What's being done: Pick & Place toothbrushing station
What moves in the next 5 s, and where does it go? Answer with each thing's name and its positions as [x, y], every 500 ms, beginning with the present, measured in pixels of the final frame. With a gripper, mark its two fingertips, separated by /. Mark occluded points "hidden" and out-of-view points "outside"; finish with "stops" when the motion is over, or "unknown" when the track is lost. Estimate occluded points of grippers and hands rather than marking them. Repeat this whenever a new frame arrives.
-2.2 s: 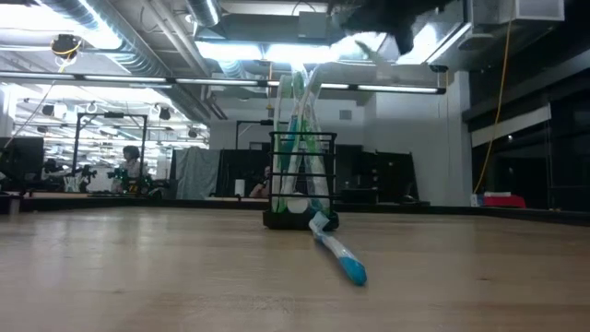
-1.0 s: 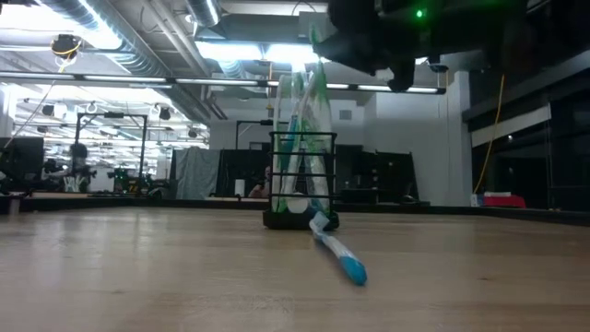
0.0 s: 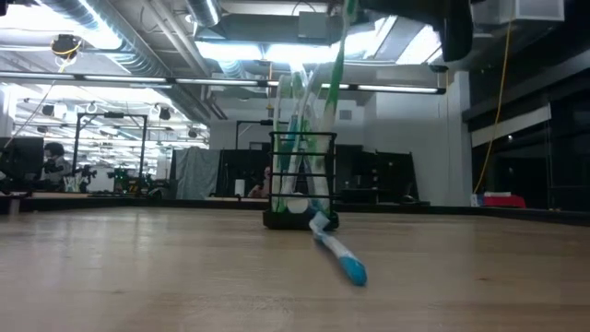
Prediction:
green and white toothbrush: [336, 85] [330, 127] [327, 144] [327, 144] hidden hidden hidden [327, 144] stops
blue and white toothbrush: [337, 249] [337, 249] [337, 249] [337, 248] [346, 247] [397, 252] [449, 256] [478, 260] [475, 262] [468, 258] [461, 255]
robot's right gripper: outside/[359, 2] [326, 28]/[331, 41] outside/[399, 3] [341, 147]/[362, 162] [332, 249]/[357, 257] [392, 264]/[396, 265] [426, 61]/[426, 61] [443, 167]/[470, 178] [446, 254]/[483, 264] [499, 303]/[508, 303] [448, 235]/[448, 235]

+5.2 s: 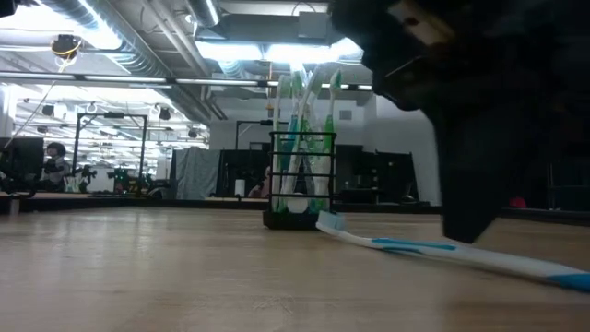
blue and white toothbrush: [458, 254] [448, 247] [438, 240] [430, 234] [430, 234] [437, 235] [460, 233] [479, 231] [470, 229] [456, 226] [456, 226]
robot's right gripper: [461, 237]/[464, 238] [437, 280]/[461, 282] [415, 207]/[429, 210] [397, 180]/[394, 178] [359, 190]/[356, 192] [367, 248]/[359, 245] [397, 227]/[387, 226] [435, 164]/[413, 164] [508, 236]/[476, 230] [447, 191]/[428, 186] [400, 207]/[392, 203]

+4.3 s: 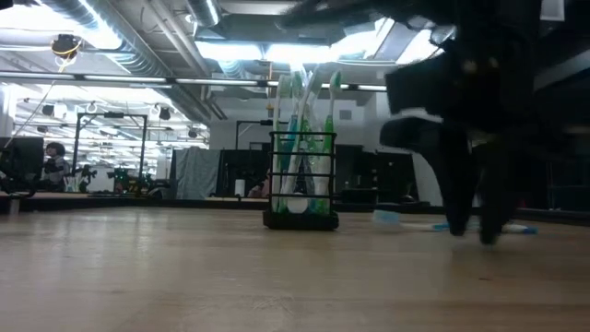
blue and white toothbrush: [455, 226] [456, 226] [458, 226] [473, 229] stops
robot's right gripper: [490, 243]/[461, 236] [389, 183]/[381, 180] [392, 212]/[384, 208] [389, 227]/[381, 223] [371, 159]/[374, 160] [391, 195]/[395, 195] [387, 181]/[391, 184] [429, 166]/[416, 168] [412, 191]/[400, 186] [396, 208]/[388, 202] [396, 218]/[389, 213]

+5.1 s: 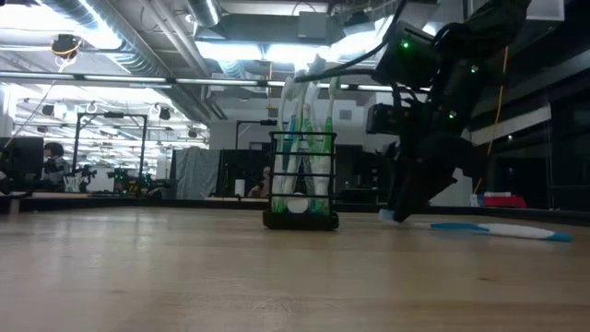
blue and white toothbrush: [476, 228] [477, 228] [462, 216] [446, 204] [455, 205] [468, 229] [471, 234] [468, 233] [475, 233] [484, 233] hidden
robot's right gripper: [397, 218]/[390, 213] [411, 234]/[405, 232] [422, 234]/[421, 234] [390, 205]/[390, 205] [379, 164]/[379, 164] [388, 89]/[388, 89] [431, 179]/[434, 183] [507, 239]/[505, 241] [502, 251]/[503, 254] [521, 242]/[520, 243] [505, 36]/[505, 40]

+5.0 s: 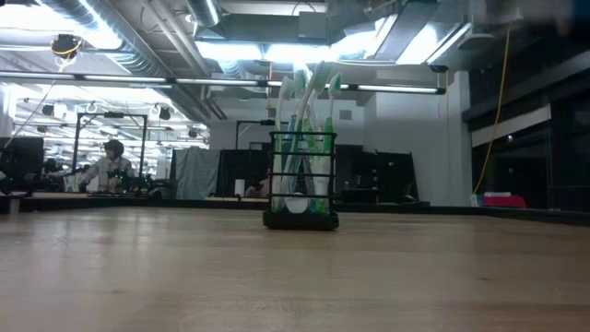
blue and white toothbrush: hidden hidden hidden hidden hidden hidden [281, 30] [300, 94] [299, 127] [297, 135] [301, 140]
robot's left gripper: outside outside outside outside outside outside outside [297, 62]/[297, 62] [298, 79]/[299, 79] [299, 94]/[299, 93] [310, 79]/[317, 73]
robot's right gripper: [505, 36]/[505, 40] outside outside outside outside outside outside outside outside outside outside

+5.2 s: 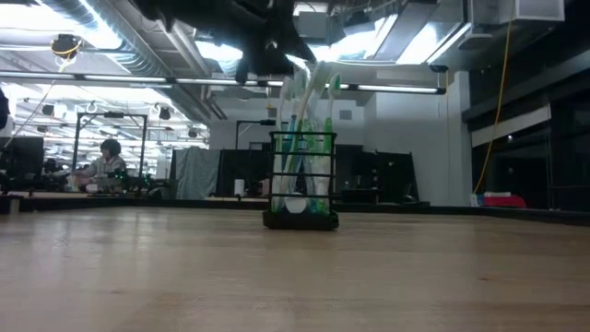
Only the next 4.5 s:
robot's left gripper: [308, 76]/[318, 66] outside [220, 24]/[222, 12] [200, 91]/[204, 79] [190, 119]/[196, 102] [190, 120]/[196, 103] [190, 120]/[196, 103] [190, 120]/[196, 103] [169, 117]/[166, 104] [165, 95]/[156, 89]
robot's right gripper: outside outside outside [542, 28]/[526, 42] [567, 55]/[550, 63] [498, 93]/[490, 96] [484, 71]/[478, 74] [473, 96]/[469, 99] stops

